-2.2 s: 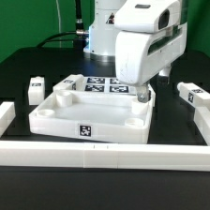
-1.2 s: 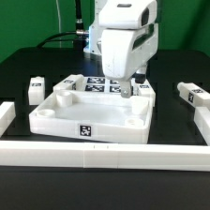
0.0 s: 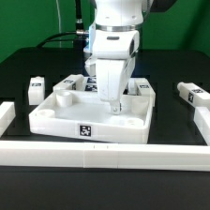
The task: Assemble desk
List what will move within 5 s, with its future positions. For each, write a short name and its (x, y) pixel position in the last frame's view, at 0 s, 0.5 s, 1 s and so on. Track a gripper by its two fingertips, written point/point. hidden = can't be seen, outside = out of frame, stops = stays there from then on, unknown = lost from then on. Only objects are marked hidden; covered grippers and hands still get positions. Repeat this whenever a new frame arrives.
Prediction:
white square tabletop: (93, 115) (93, 115) (93, 115) (104, 118) (122, 122) (132, 124) (144, 128) stops
gripper: (115, 110)/(121, 97) (116, 106)/(118, 102) (117, 105)/(118, 104) (122, 106)/(123, 105) (131, 109)/(131, 107) (146, 112)/(146, 111) (153, 114)/(153, 113) (154, 116)/(154, 114) (155, 118)/(153, 110) (162, 97)/(165, 85) (184, 88)/(190, 78)

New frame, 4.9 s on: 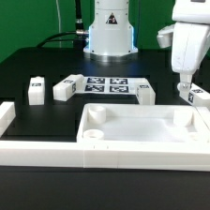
white table leg: (196, 95) (196, 95) (196, 95) (196, 95) (196, 95) (196, 95) (196, 95) (196, 95) (196, 95) (192, 95) (191, 94)
gripper: (185, 88)/(190, 78) (181, 88)/(194, 79) (183, 89)/(208, 83) (196, 88)/outside (195, 87)/outside (190, 88)/outside (187, 89)/outside (184, 97)/outside (188, 100)/outside (195, 99)/(208, 96) (195, 97)/(207, 95)

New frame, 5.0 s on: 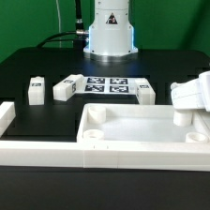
white table leg: (191, 94) (187, 69) (191, 64) (194, 60) (197, 60) (199, 66) (201, 73) (203, 80) (205, 87) (205, 92) (204, 97)
gripper: (195, 97)/(207, 95) (187, 68)/(200, 66) (190, 64)/(203, 62) (195, 40)/outside (198, 44)/outside (196, 46)/outside (196, 57)/outside (196, 60)/outside (199, 62)/outside (200, 68)/outside (197, 71)/outside

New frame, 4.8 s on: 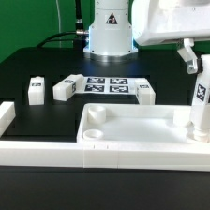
white table leg: (205, 97) (204, 96) (203, 98) (203, 100) (202, 102) (203, 103) stops
gripper: (197, 71)/outside (198, 70)/outside (197, 71)/outside (195, 74)/outside (195, 79)/outside (195, 79)/outside (187, 78)/outside (186, 68)/outside (188, 73)/outside (195, 72)/outside (195, 70)/outside

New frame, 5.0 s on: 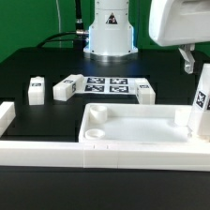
gripper: (195, 70)/outside (196, 70)/outside (192, 75)/outside (195, 80)/outside (198, 80)/outside (197, 80)/outside (197, 79)/outside (203, 79)/outside (208, 78)/outside (200, 77)/outside (191, 79)/outside

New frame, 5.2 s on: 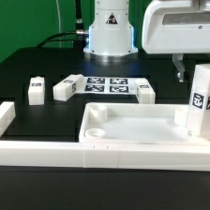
gripper: (187, 80)/outside (186, 83)/outside (195, 83)/outside (196, 82)/outside (192, 82)/outside (191, 81)/outside (190, 80)/(208, 82) (196, 79)/outside (193, 77)/outside (188, 79)/outside (183, 82)/outside

